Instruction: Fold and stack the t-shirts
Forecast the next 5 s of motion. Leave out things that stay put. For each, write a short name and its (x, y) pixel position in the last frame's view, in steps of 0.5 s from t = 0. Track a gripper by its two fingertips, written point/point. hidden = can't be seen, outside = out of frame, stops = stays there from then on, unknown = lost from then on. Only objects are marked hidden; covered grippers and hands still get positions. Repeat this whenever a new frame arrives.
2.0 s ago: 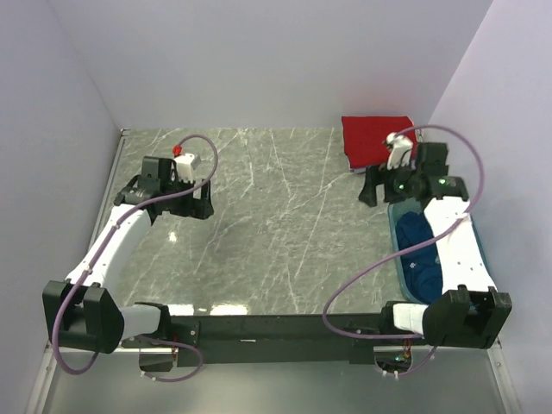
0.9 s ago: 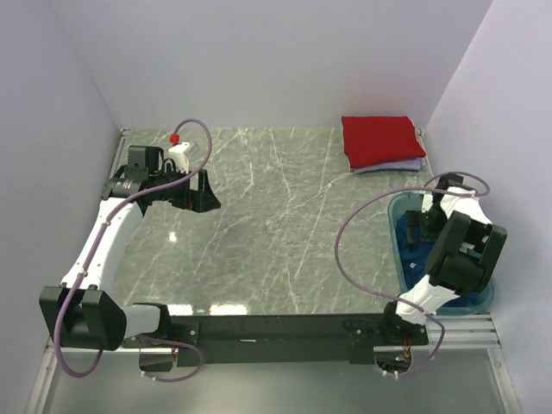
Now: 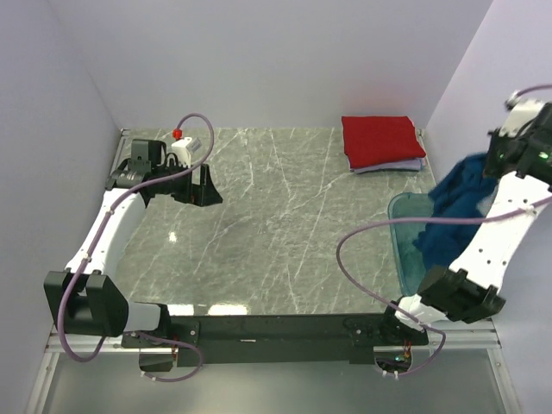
blue t-shirt: (459, 216) (379, 187) (306, 174) (273, 221) (273, 221) (273, 221) (273, 221) (264, 220) (255, 223) (250, 226) (250, 226)
robot's left gripper: (201, 194)/(221, 199) (187, 177)/(210, 178) (162, 169)/(186, 167) (186, 196)/(205, 209) (224, 171)/(242, 177) (239, 157)/(257, 162) (240, 161)/(253, 165) (225, 172)/(225, 172) (178, 198)/(178, 198) (182, 188)/(201, 203) (268, 235)/(265, 259)
robot's right gripper: (488, 169)/(488, 169) (454, 89)/(454, 89) (318, 98)/(318, 98) (326, 178)/(343, 176) (306, 225)/(318, 218) (271, 241)/(281, 223) (245, 264)/(255, 243) (270, 241)/(270, 241) (298, 209)/(301, 206) (313, 241)/(324, 238) (321, 240)/(332, 239)

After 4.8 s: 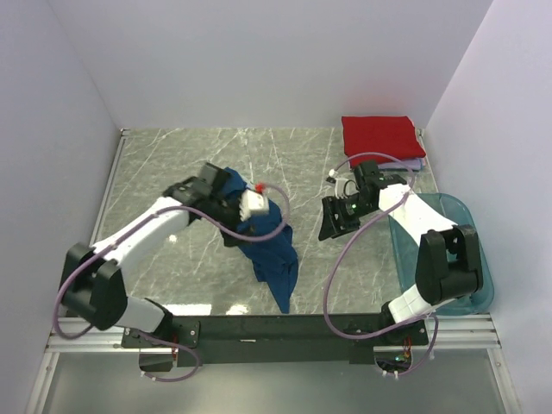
blue t-shirt: (250, 226) (250, 226) (248, 226) (242, 225) (236, 223) (236, 223) (236, 223) (235, 219) (244, 221) (244, 226) (244, 226)
robot's left gripper: (248, 219)/(250, 242) (281, 246)/(277, 263) (264, 199)/(264, 199) (198, 177)/(198, 177) (187, 178)/(187, 178) (187, 189)/(187, 189) (187, 189)/(187, 189) (186, 176)/(186, 176) (212, 226)/(211, 227) (223, 221)/(221, 234) (224, 263)/(217, 279)
robot's right gripper: (320, 238)/(330, 237) (323, 241)/(334, 240) (322, 235)/(333, 234) (300, 232)/(309, 230) (283, 263)/(286, 259) (260, 303)/(260, 295) (265, 308)/(266, 300) (290, 261)/(290, 261) (332, 226)/(332, 226) (338, 229)/(338, 229) (338, 228)/(338, 228)

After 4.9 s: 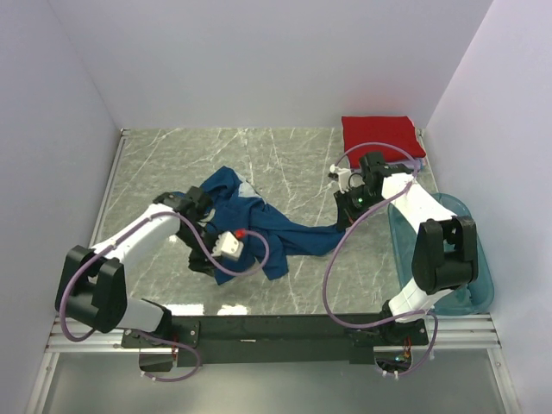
blue t-shirt: (244, 226) (245, 225) (251, 221) (256, 200) (258, 137) (265, 133) (301, 141) (271, 131) (297, 144) (332, 181) (258, 218)
robot's left gripper: (221, 258)/(215, 275) (227, 269)/(220, 281) (225, 272)/(225, 272) (182, 161)/(182, 161) (111, 92)/(111, 92) (66, 86)/(66, 86) (56, 75)/(56, 75) (85, 84)/(85, 84) (127, 127)/(127, 127) (129, 125)/(129, 125) (139, 152)/(139, 152)
robot's right gripper: (338, 229)/(338, 229) (339, 225)/(339, 225) (339, 223)/(339, 223) (348, 164)/(348, 164) (378, 77)/(378, 77) (442, 53)/(442, 53) outside (395, 22)/(395, 22) (428, 56)/(428, 56) (503, 17)/(503, 17) (320, 95)/(320, 95)

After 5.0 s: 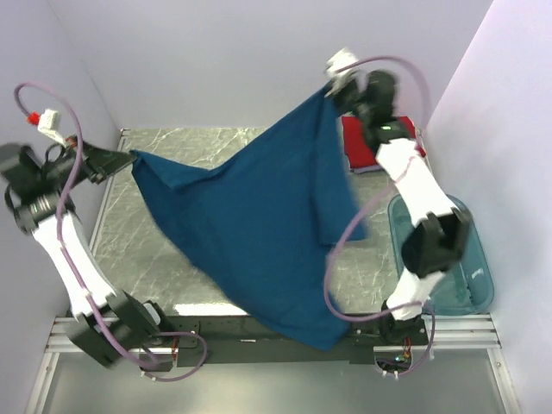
blue t-shirt: (259, 217) (243, 229) (234, 213) (233, 214) (233, 214) (233, 214) (231, 212) (227, 208) stops
robot's left gripper: (137, 155)/(137, 155) (152, 181)/(152, 181) (149, 147)/(150, 147) (152, 163)/(168, 163) (191, 239)/(203, 244) (183, 245)/(194, 252) (169, 245)/(179, 250) (147, 213)/(161, 220) (160, 220)/(173, 226) (152, 230)/(165, 234) (172, 228)/(182, 237)
robot's right gripper: (326, 88)/(326, 88) (293, 118)/(293, 118) (289, 113)/(295, 107) (298, 124)/(311, 109) (312, 176)/(321, 168) (318, 205)/(326, 200) (333, 211)/(337, 207) (331, 207)/(337, 201) (319, 201)/(322, 197) (343, 233)/(344, 232) (322, 192)/(324, 190)

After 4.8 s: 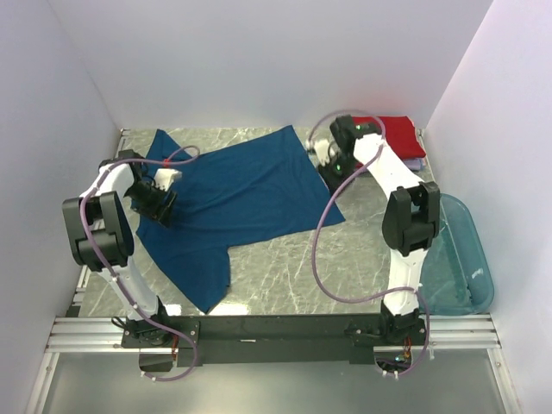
blue t-shirt: (226, 206) (227, 207) (228, 209) (229, 212) (231, 214) (233, 216) (233, 216) (233, 216) (232, 211) (231, 202) (230, 202)
robot's left gripper: (157, 220)/(170, 227) (183, 259)/(189, 269) (183, 274)/(184, 284) (195, 229)/(199, 239) (191, 257)/(192, 266) (183, 173)/(192, 184) (173, 163)/(185, 165) (176, 214)/(187, 219) (170, 208)/(182, 212) (166, 192)/(181, 197) (168, 241)/(177, 252)
robot's right gripper: (333, 200)/(335, 198) (318, 210)/(319, 209) (331, 226)/(332, 224) (341, 240)/(342, 238) (346, 252)/(348, 250) (321, 171)/(330, 163) (312, 157)/(322, 151) (322, 206)/(326, 202) (327, 202)/(330, 199) (321, 194)/(328, 188) (330, 229)/(333, 222)

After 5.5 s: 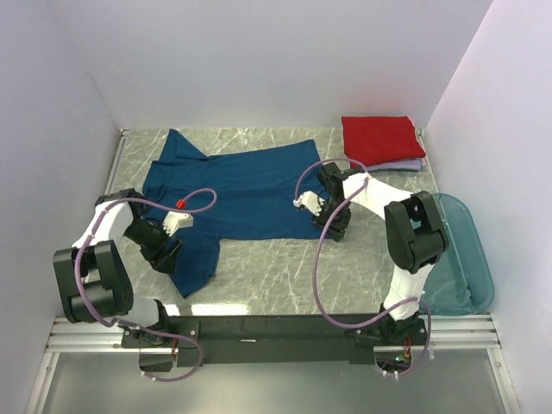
blue t-shirt: (230, 202) (230, 202) (230, 202) (231, 203) (232, 204) (236, 204) (239, 200) (239, 196) (239, 193) stops
robot's left gripper: (166, 260)/(175, 273) (166, 268)/(174, 284) (173, 268)/(175, 287) (174, 275)/(174, 275) (172, 266)/(172, 266) (169, 252)/(169, 252) (169, 224)/(169, 224) (172, 205)/(172, 205) (172, 197)/(172, 197) (170, 196)/(170, 196) (167, 197)/(167, 197)
robot's right gripper: (336, 240)/(339, 233) (339, 237)/(339, 237) (337, 236)/(337, 236) (337, 237)/(337, 237) (342, 230)/(342, 230) (352, 235)/(352, 235) (349, 220)/(349, 220) (346, 210)/(346, 210) (345, 204)/(345, 204) (342, 199)/(342, 199) (340, 195)/(340, 195)

